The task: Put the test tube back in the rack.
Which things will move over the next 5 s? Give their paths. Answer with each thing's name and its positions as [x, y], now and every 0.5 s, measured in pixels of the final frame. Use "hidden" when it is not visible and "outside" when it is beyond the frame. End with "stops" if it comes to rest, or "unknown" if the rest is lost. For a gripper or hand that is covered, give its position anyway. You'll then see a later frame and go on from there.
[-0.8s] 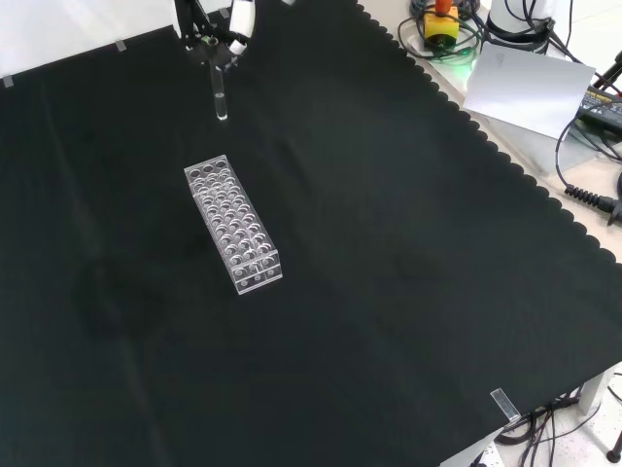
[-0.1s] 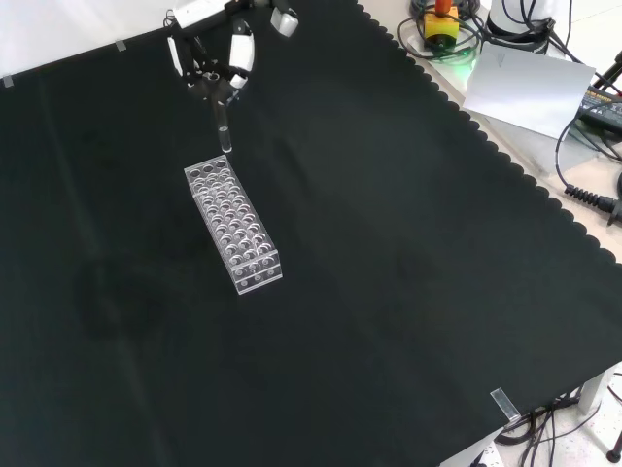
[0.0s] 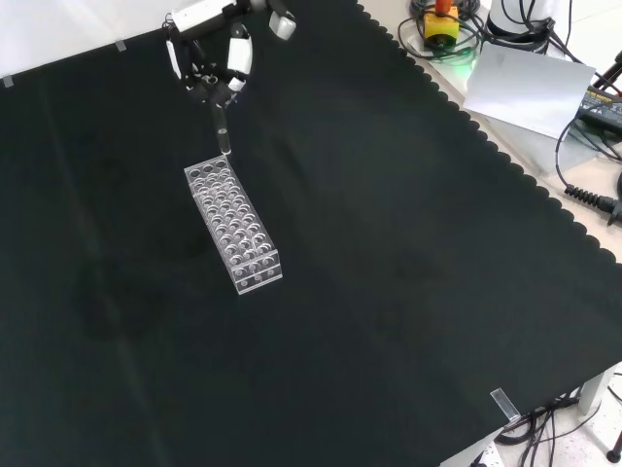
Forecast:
clear test tube: [219, 117] [218, 131] [214, 143] [212, 157] [213, 159] [213, 162] [210, 163] [210, 165] [213, 168] [217, 173] [221, 180]
robot's hand: [212, 97] [209, 115] [206, 133] [202, 145] [203, 149] [204, 151] [200, 152] [197, 154] [206, 159] [208, 160] [216, 171]

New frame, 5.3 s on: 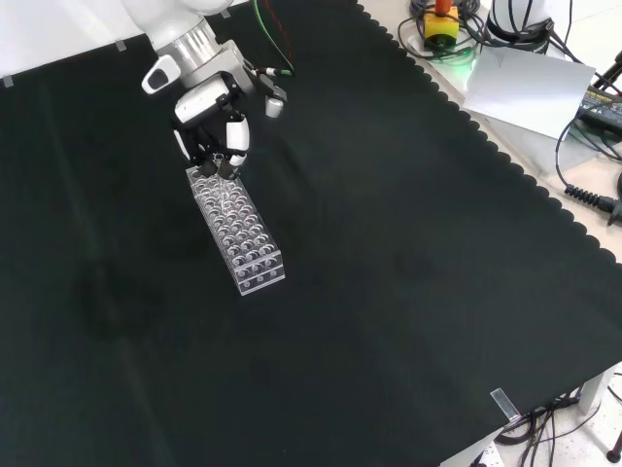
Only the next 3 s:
clear test tube: [224, 186] [228, 190] [228, 193] [227, 196] stops
robot's hand: [218, 175] [224, 180] [228, 182] [232, 185] [226, 182] [213, 177] [193, 142]

